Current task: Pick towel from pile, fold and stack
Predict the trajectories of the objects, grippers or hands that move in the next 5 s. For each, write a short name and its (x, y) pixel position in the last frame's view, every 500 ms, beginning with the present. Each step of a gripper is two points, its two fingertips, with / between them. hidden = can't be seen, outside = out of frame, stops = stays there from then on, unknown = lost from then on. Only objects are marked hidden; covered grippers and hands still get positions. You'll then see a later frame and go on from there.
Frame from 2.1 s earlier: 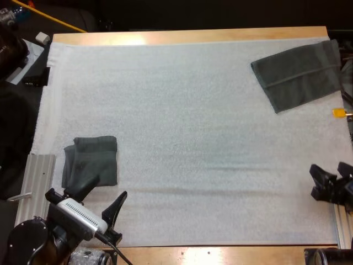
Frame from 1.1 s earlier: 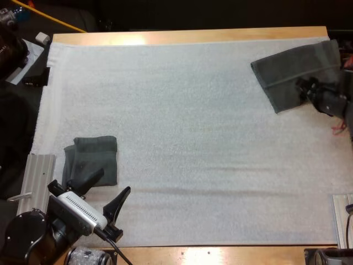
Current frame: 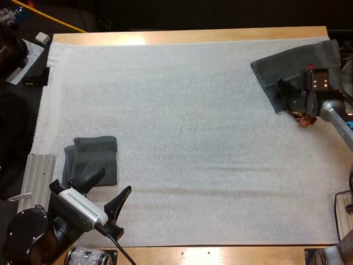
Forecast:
right gripper: (277, 94)/(279, 81) (277, 87)/(277, 82) (269, 75)/(268, 71) (269, 82)/(267, 77) (268, 89)/(267, 83) (268, 95)/(266, 88) (265, 93)/(263, 88) (262, 91)/(260, 88) (251, 97)/(248, 95) (249, 96)/(242, 93) (246, 92)/(236, 87)

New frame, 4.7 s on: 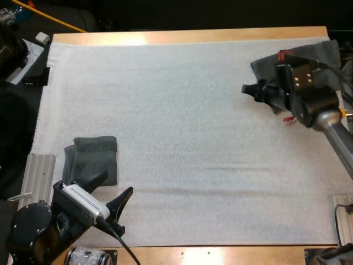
left gripper: (106, 172)/(132, 188) (109, 173)/(133, 189) (110, 173)/(134, 190) (111, 173)/(135, 190) (112, 174)/(136, 190) (113, 174)/(137, 191) stops
right gripper: (252, 93)/(242, 88) (243, 92)/(232, 87) (260, 86)/(253, 80) (265, 83)/(262, 79) (259, 80)/(256, 79) (256, 76)/(252, 73) (256, 83)/(248, 78) (254, 86)/(247, 82) (250, 87)/(246, 85) (246, 84)/(241, 82) (249, 90)/(239, 86)

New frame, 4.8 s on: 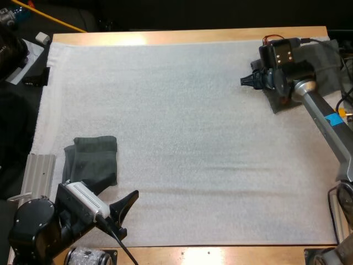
right gripper: (250, 86)/(240, 82) (251, 91)/(241, 87) (255, 87)/(248, 84) (254, 84)/(251, 82) (246, 81)/(241, 78) (253, 87)/(243, 82) (252, 91)/(241, 87) (250, 88)/(241, 85) (246, 86)/(240, 83) (243, 84)/(238, 82) (243, 92)/(237, 89)

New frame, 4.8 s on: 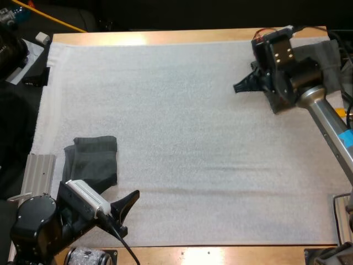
dark grey towel: (298, 75) (298, 75) (298, 75) (298, 75) (298, 75) (298, 75) (298, 75) (274, 84) (249, 117) (236, 134) (224, 145)
right gripper: (238, 89)/(234, 88) (252, 95)/(241, 91) (254, 105)/(243, 101) (257, 109)/(246, 105) (258, 104)/(249, 100) (256, 101)/(249, 98) (252, 100)/(249, 99) (238, 100)/(235, 99) (221, 127)/(219, 127) (221, 150)/(218, 150) (225, 169)/(221, 169)

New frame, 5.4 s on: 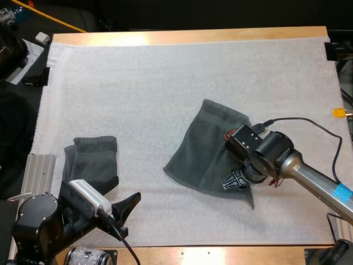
left gripper: (118, 179)/(140, 195) (118, 179)/(140, 195) (119, 185)/(141, 201) (119, 187)/(141, 202) (120, 188)/(141, 203) (125, 189)/(145, 202) (136, 188)/(154, 200) (156, 186)/(168, 193) (175, 184)/(181, 186) (181, 181)/(187, 182) (183, 181)/(187, 182)
right gripper: (228, 185)/(223, 185) (243, 187)/(236, 192) (243, 203)/(238, 211) (234, 199)/(227, 204) (230, 200)/(226, 203) (233, 205)/(231, 206) (241, 209)/(239, 211) (241, 208)/(239, 210) stops

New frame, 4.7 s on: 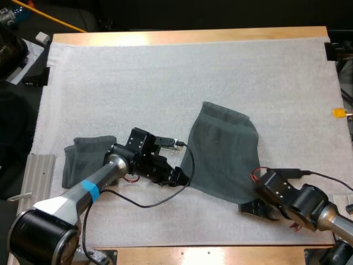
dark grey towel: (222, 155) (222, 155) (220, 152) (224, 151) (226, 151) (226, 151) (226, 151) (226, 151) (223, 153) (222, 162) (219, 184)
left gripper: (183, 180)/(189, 181) (183, 181)/(186, 182) (179, 183)/(181, 184) (176, 177)/(180, 175) (180, 177)/(186, 176) (186, 179)/(194, 180) (192, 183)/(201, 184) (196, 183)/(201, 184) (194, 176)/(196, 176) (185, 173)/(187, 174) (172, 186)/(173, 187)
right gripper: (241, 206)/(239, 208) (241, 206)/(239, 208) (234, 193)/(233, 194) (235, 186)/(233, 187) (235, 185)/(233, 186) (234, 185)/(232, 186) (234, 184)/(232, 185) (234, 184)/(232, 185) (233, 177)/(231, 178) (238, 172)/(237, 173) (245, 189)/(243, 190)

